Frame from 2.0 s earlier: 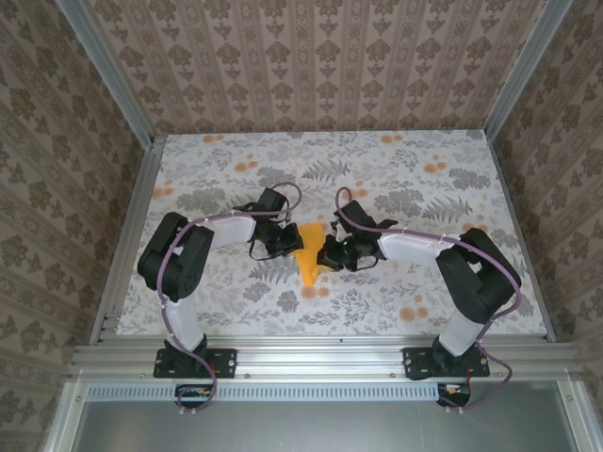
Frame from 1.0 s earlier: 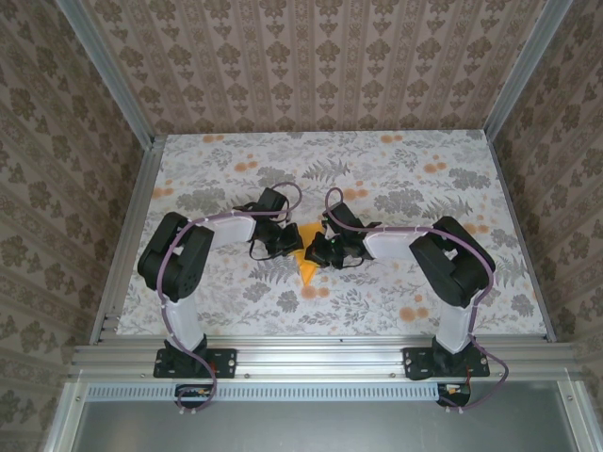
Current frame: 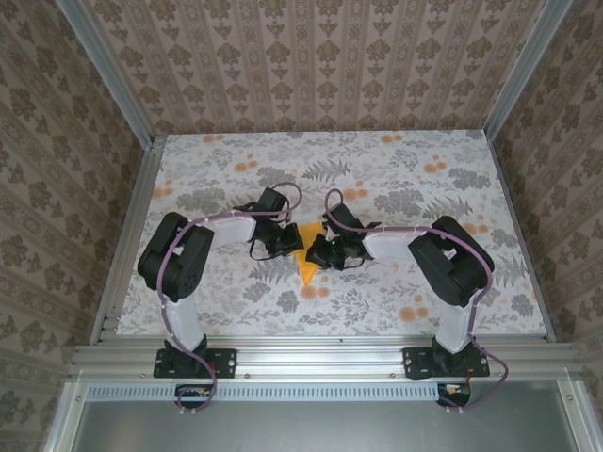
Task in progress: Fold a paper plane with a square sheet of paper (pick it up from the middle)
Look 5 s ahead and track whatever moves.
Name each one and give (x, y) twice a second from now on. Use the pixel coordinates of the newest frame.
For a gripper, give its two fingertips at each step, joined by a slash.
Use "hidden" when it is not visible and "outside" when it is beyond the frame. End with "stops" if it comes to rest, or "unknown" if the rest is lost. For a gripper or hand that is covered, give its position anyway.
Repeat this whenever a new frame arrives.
robot's left gripper: (299, 250)/(301, 250) (300, 250)/(301, 250) (300, 250)/(301, 250) (300, 250)/(301, 250) (299, 250)/(301, 249) (291, 240)/(294, 239) (297, 255)/(298, 254) (300, 259)/(301, 259) stops
robot's right gripper: (307, 262)/(308, 262) (306, 261)/(307, 262) (307, 262)/(307, 262) (306, 262)/(307, 262) (302, 259)/(308, 263) (302, 259)/(308, 263) (307, 262)/(307, 263) (307, 263)/(307, 263) (306, 266)/(306, 266) (305, 275)/(306, 275) (303, 278)/(304, 278)

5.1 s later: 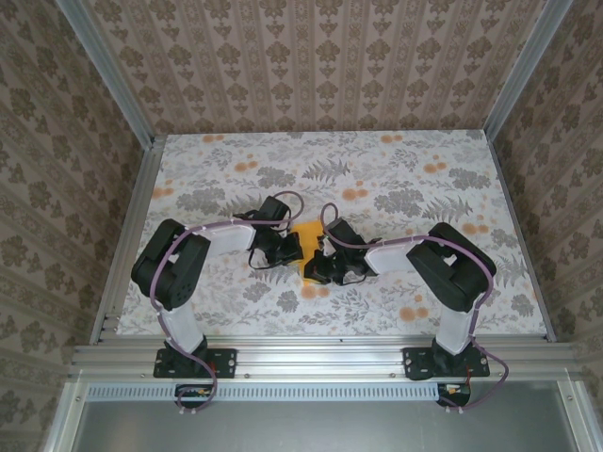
robot's left gripper: (299, 260)/(300, 260) (299, 260)/(300, 260) (299, 260)/(300, 260) (299, 260)/(300, 259) (303, 264)/(305, 263) (305, 277)/(305, 277) stops
robot's right gripper: (304, 278)/(304, 279) (304, 284)/(305, 284) (309, 257)/(310, 257) (310, 265)/(310, 265) (309, 265)/(310, 265) (309, 264)/(309, 264) (309, 263)/(309, 263) (316, 251)/(317, 251) (328, 235)/(329, 235) (310, 264)/(311, 264) (319, 255)/(319, 255)

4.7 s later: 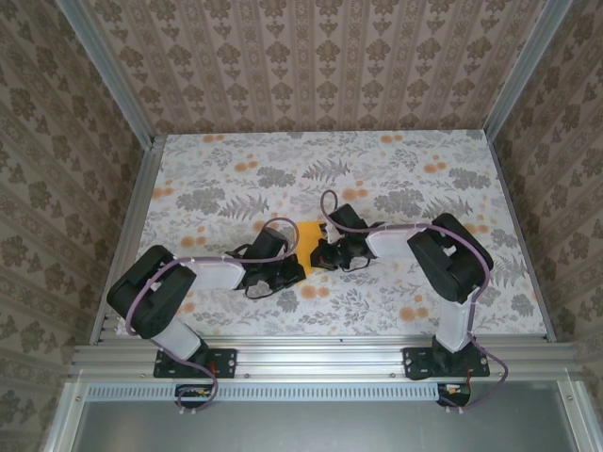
orange paper sheet: (310, 247) (310, 247) (309, 248) (309, 249) (309, 249) (309, 249) (309, 249) (309, 249) (309, 249) (318, 249) (331, 250)
robot's left gripper: (302, 278)/(303, 278) (302, 279)/(303, 278) (297, 269)/(305, 266) (295, 257)/(300, 255) (300, 255)/(303, 254) (297, 261)/(298, 261) (297, 261)/(297, 261) (297, 261)/(297, 260) (297, 261)/(297, 260) (297, 261)/(298, 260) (300, 262)/(312, 260)
robot's right gripper: (311, 265)/(312, 266) (326, 245)/(327, 246) (338, 226)/(348, 231) (331, 245)/(346, 255) (324, 249)/(337, 259) (318, 254)/(327, 261) (316, 254)/(324, 259) (317, 253)/(325, 259) (313, 249)/(319, 255) (314, 259)/(314, 259) (334, 259)/(334, 260)

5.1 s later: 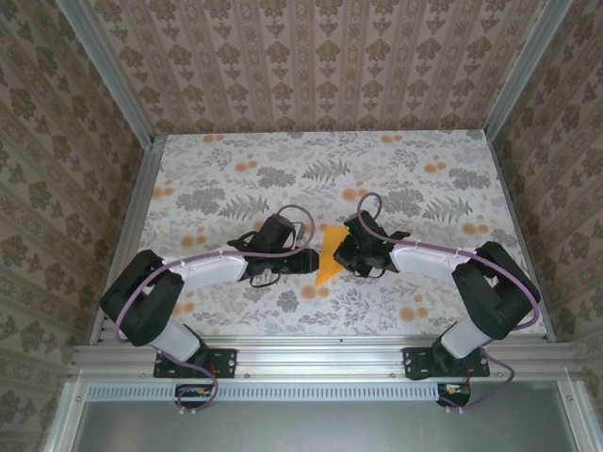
robot's left gripper: (303, 263)/(316, 263) (322, 268)/(331, 272) (323, 270)/(331, 274) (324, 273)/(328, 275) (326, 272)/(327, 273) (325, 266)/(325, 266) stops
robot's right gripper: (338, 261)/(338, 261) (341, 263)/(341, 263) (340, 260)/(340, 260) (338, 255)/(344, 262) (342, 245)/(351, 253) (333, 251)/(339, 255) (332, 251)/(339, 255) (334, 249)/(343, 254) stops

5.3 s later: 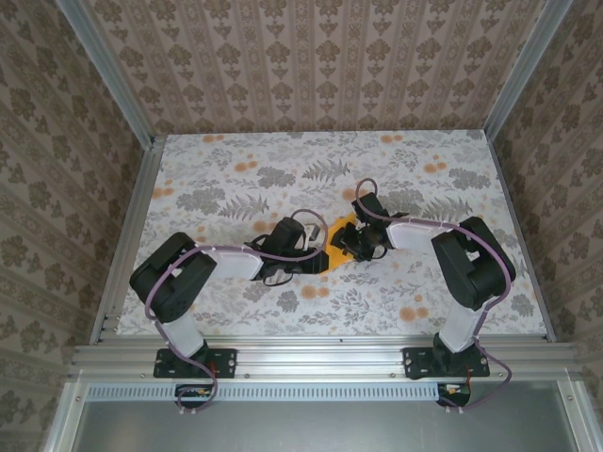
robot's left gripper: (321, 263)/(328, 263) (322, 267)/(326, 267) (322, 267)/(327, 268) (320, 268)/(323, 269) (321, 268)/(323, 269) (318, 256)/(325, 256) (317, 252)/(321, 252) (319, 251)/(321, 251) (317, 253)/(319, 253) (324, 257)/(325, 256) (322, 260)/(323, 259)

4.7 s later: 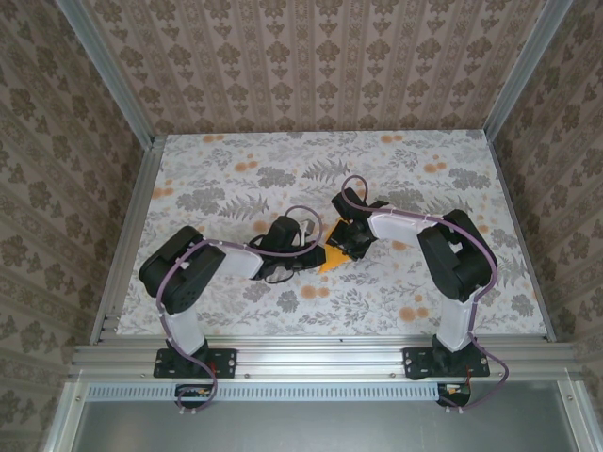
robot's right gripper: (336, 250)/(349, 258) (336, 250)/(349, 258) (336, 250)/(349, 258) (336, 250)/(349, 258) (336, 250)/(349, 258) (335, 249)/(349, 258) (333, 246)/(347, 254) (338, 231)/(351, 237) (330, 245)/(335, 247) stops

